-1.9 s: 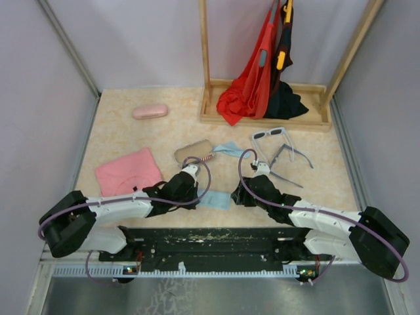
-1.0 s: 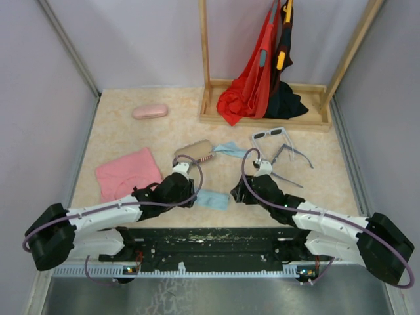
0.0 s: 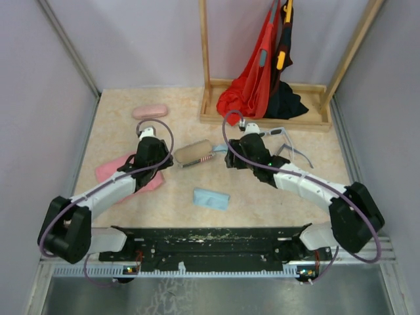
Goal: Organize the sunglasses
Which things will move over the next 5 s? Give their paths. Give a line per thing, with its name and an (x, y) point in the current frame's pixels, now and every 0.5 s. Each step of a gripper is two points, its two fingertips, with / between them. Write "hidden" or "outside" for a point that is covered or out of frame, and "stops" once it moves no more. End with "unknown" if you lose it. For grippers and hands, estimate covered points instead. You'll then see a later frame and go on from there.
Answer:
flag-patterned glasses case: (195, 154) (195, 154) (195, 154) (195, 154) (196, 154) (202, 158) (205, 161) stops
crumpled light blue cloth: (231, 150) (231, 150) (231, 150) (231, 150) (232, 150) (239, 155) stops
robot's left gripper: (162, 159)/(172, 157) (171, 153)/(180, 151) (161, 153)/(168, 150) (160, 163)/(168, 160) (169, 158)/(176, 155) (175, 157)/(182, 156) (176, 162)/(184, 161) (165, 158)/(175, 155) (167, 176)/(177, 174) (187, 192)/(197, 193) (191, 188)/(201, 189)
robot's right gripper: (226, 158)/(238, 158) (216, 143)/(227, 141) (218, 138)/(225, 137) (213, 141)/(219, 139) (213, 146)/(219, 144) (221, 153)/(226, 151) (223, 153)/(230, 150) (239, 136)/(252, 134) (245, 164)/(259, 164) (234, 195)/(247, 193) (236, 199)/(248, 198)

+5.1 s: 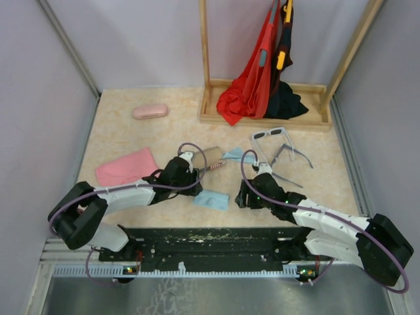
folded light blue cloth: (211, 199) (211, 199) (211, 199) (213, 200) (211, 201) (212, 202) (212, 202) (212, 202) (212, 201) (211, 187) (211, 172)
robot's left gripper: (193, 187)/(202, 189) (196, 189)/(203, 191) (196, 190)/(202, 191) (200, 192)/(201, 192) (198, 195)/(198, 195) (199, 196)/(199, 196) (198, 197)/(198, 197) (198, 197)/(198, 197) (198, 197)/(198, 197) (196, 193)/(196, 193) (198, 173)/(198, 173)
robot's right gripper: (236, 200)/(248, 199) (236, 200)/(249, 200) (236, 200)/(249, 200) (237, 201)/(249, 201) (230, 197)/(243, 196) (220, 194)/(230, 194) (220, 195)/(229, 195) (223, 196)/(227, 195) (225, 197)/(225, 197) (220, 186)/(221, 185) (219, 162)/(219, 162)

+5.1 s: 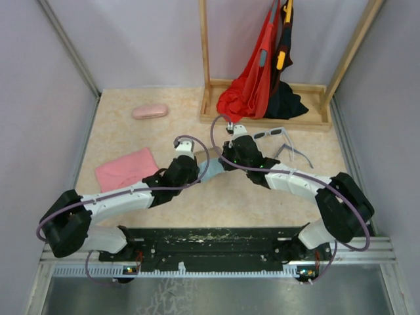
folded light blue cloth: (211, 169) (208, 160) stops
robot's left gripper: (198, 168)/(198, 168) (194, 157)/(194, 157) (194, 158)/(194, 158) (193, 159)/(193, 159) (192, 158)/(192, 158) (191, 158)/(191, 158) (190, 158)/(190, 158) (190, 157)/(190, 157) (189, 157)/(192, 157) (185, 158)/(192, 158) (183, 156)/(192, 155)
robot's right gripper: (219, 159)/(220, 159) (218, 152)/(218, 152) (216, 155)/(217, 155) (215, 152)/(216, 152) (216, 150)/(216, 150) (217, 150)/(217, 150) (216, 151)/(216, 150) (215, 149)/(216, 149) (215, 149)/(216, 149) (213, 149)/(218, 149) (213, 145)/(220, 145)

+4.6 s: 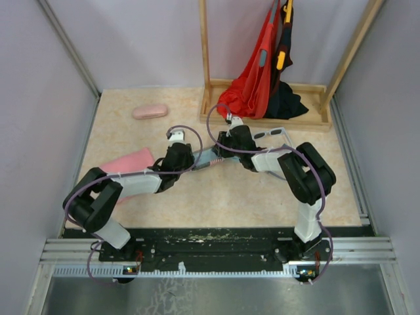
robot's left gripper: (185, 158)/(193, 157) (183, 157)/(192, 155) (177, 158)/(188, 157) (171, 167)/(181, 165) (167, 168)/(177, 166) (170, 170)/(179, 168) (175, 163)/(185, 162) (180, 156)/(190, 155) (180, 150)/(190, 148) (168, 149)/(179, 147) (164, 159)/(175, 157)
robot's right gripper: (213, 149)/(218, 148) (214, 147)/(222, 146) (223, 150)/(231, 150) (228, 160)/(234, 159) (231, 159)/(238, 158) (226, 150)/(233, 148) (224, 156)/(231, 154) (222, 167)/(228, 165) (220, 173)/(227, 170) (235, 157)/(239, 156) (236, 162)/(237, 162)

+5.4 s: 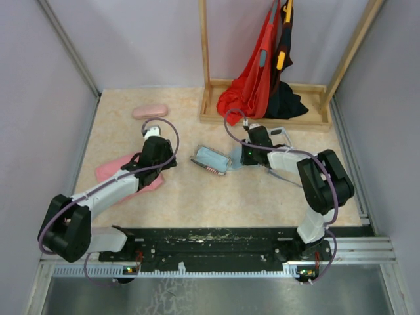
grey sunglasses: (287, 163) (287, 163) (287, 163) (287, 163) (287, 163) (287, 163) (287, 163) (287, 163) (286, 165) (283, 170) (279, 177)
robot's left gripper: (163, 159)/(174, 157) (163, 162)/(174, 159) (169, 175)/(179, 173) (167, 175)/(178, 172) (166, 174)/(177, 172) (161, 168)/(172, 165) (163, 172)/(174, 170) (165, 173)/(175, 171) stops
robot's right gripper: (242, 161)/(243, 161) (242, 152)/(245, 152) (228, 151)/(230, 150) (221, 157)/(223, 156) (219, 164)/(222, 163) (239, 153)/(246, 151) (272, 153)/(281, 154) (266, 166)/(283, 165) (263, 176)/(278, 173) (260, 180)/(267, 178) (258, 183)/(261, 182)

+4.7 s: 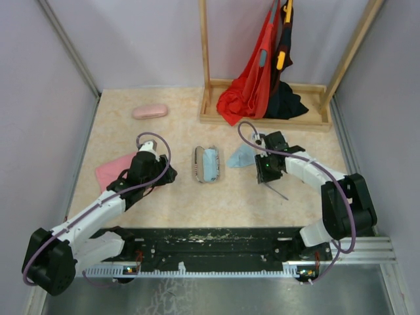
grey sunglasses: (281, 173) (278, 180) (272, 174) (260, 166) (252, 166) (250, 159) (250, 154) (249, 157) (254, 184) (251, 192) (251, 192)
white sunglasses: (270, 144) (271, 146) (271, 148) (268, 152) (265, 153) (264, 153) (264, 153) hidden (263, 154) stops
robot's right gripper: (258, 182)/(264, 181) (259, 181)/(260, 181) (256, 171)/(256, 171) (248, 162)/(248, 162) (241, 163)/(241, 164) (241, 151)/(241, 151) (236, 150)/(236, 150) (236, 150)/(237, 150) (238, 179)/(239, 179) (226, 181)/(233, 181) (251, 167)/(259, 166)

